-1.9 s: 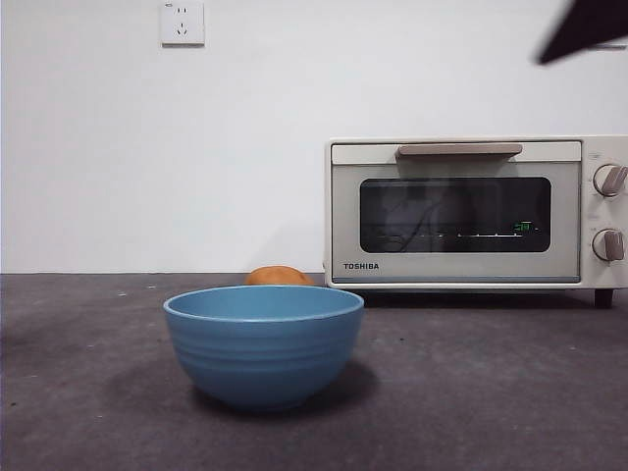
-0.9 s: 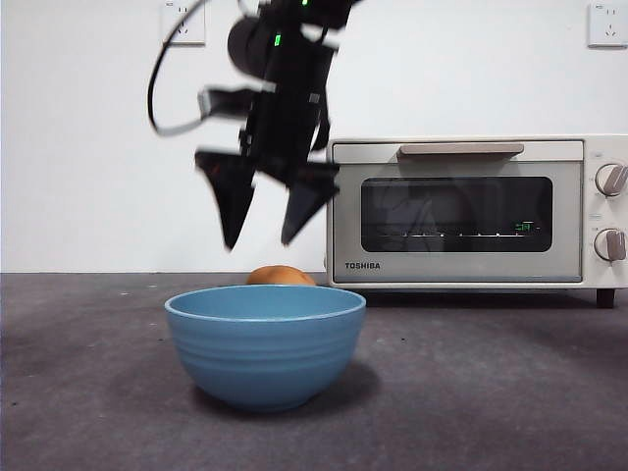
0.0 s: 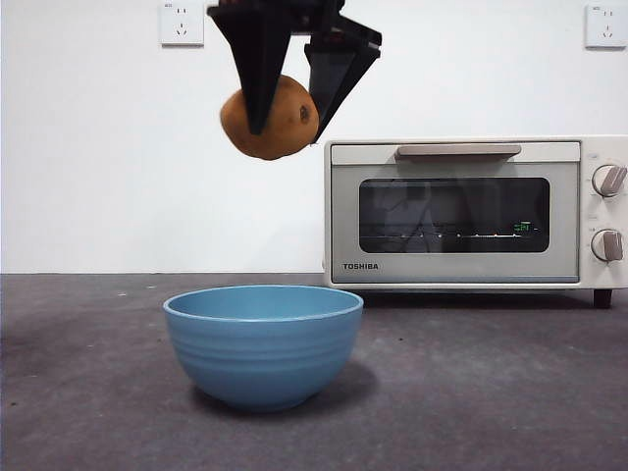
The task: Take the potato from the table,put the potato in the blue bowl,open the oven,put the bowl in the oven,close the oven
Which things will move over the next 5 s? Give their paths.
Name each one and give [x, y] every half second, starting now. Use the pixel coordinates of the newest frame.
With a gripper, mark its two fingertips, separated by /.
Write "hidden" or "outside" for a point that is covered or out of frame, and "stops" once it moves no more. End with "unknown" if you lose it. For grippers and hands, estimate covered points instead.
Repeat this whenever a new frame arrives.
brown potato: [270, 118] [277, 194] [250, 303] [258, 329] [258, 329] [258, 329] [258, 329] [258, 329] [258, 329] [259, 327] [323, 237]
blue bowl: [264, 346] [264, 346] [262, 346] [262, 346] [262, 346] [262, 346] [262, 346] [262, 346] [262, 346] [263, 344] [330, 249]
cream oven door with glass window: [456, 211] [456, 211] [456, 211] [456, 211] [456, 211] [456, 211] [468, 239] [481, 291] stops
left gripper: outside outside outside [160, 75]/[164, 71] [343, 89]/[347, 85] [426, 127]/[431, 124] [469, 196]/[475, 193] [487, 223]/[493, 220] outside outside outside
right gripper: [256, 134]/[314, 143] [248, 218]/[327, 231] [223, 255]/[326, 263] [493, 51]/[558, 47] outside outside outside outside outside [321, 215]/[381, 245] [387, 198]/[414, 211]

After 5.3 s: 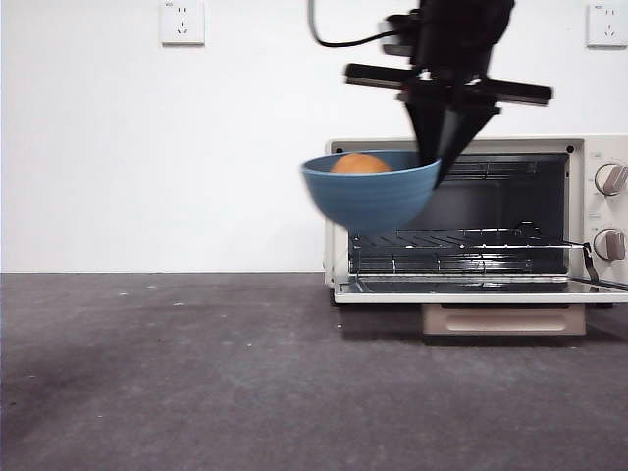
brown potato: [361, 182] [465, 187] [487, 204] [471, 209] [471, 209] [471, 209] [471, 209] [471, 209] hidden hidden hidden
blue bowl: [371, 191] [470, 197] [486, 213] [482, 216] [482, 216] [482, 216] [482, 216] [482, 216] [483, 210] [479, 200] [464, 205]
cream oven door with glass window: [481, 292] [481, 292] [481, 292] [481, 292] [481, 292] [481, 292] [481, 292] [481, 292] [483, 280] [480, 238] [462, 215]
left gripper: outside outside outside outside [241, 79]/[249, 71] [276, 187]/[281, 181] [312, 290]/[316, 287] [332, 319]/[337, 316] [347, 307]/[351, 304] [369, 263]/[373, 260] [369, 168]/[373, 165]
right gripper: [428, 187]/[434, 190] [520, 195]/[525, 199] [526, 211]/[539, 216] [516, 159]/[561, 168] outside outside outside outside outside outside outside

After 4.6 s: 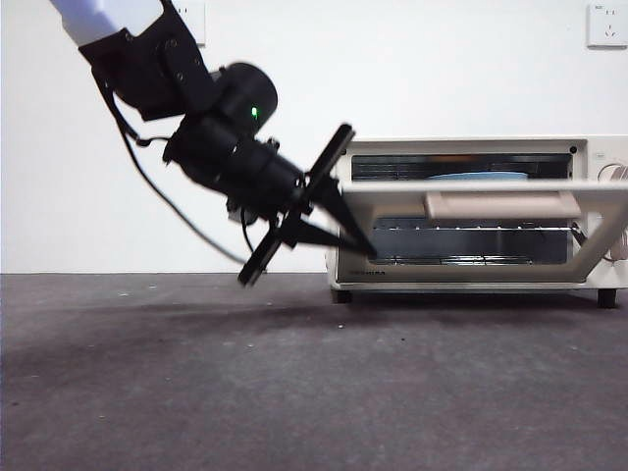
blue bowl: [478, 198] [461, 206] stops
cream oven door with glass window: [479, 232] [459, 212] stops
left gripper: [373, 256]/[377, 253] [368, 154]/[372, 151] [321, 52]/[325, 49] outside outside outside outside outside outside outside outside

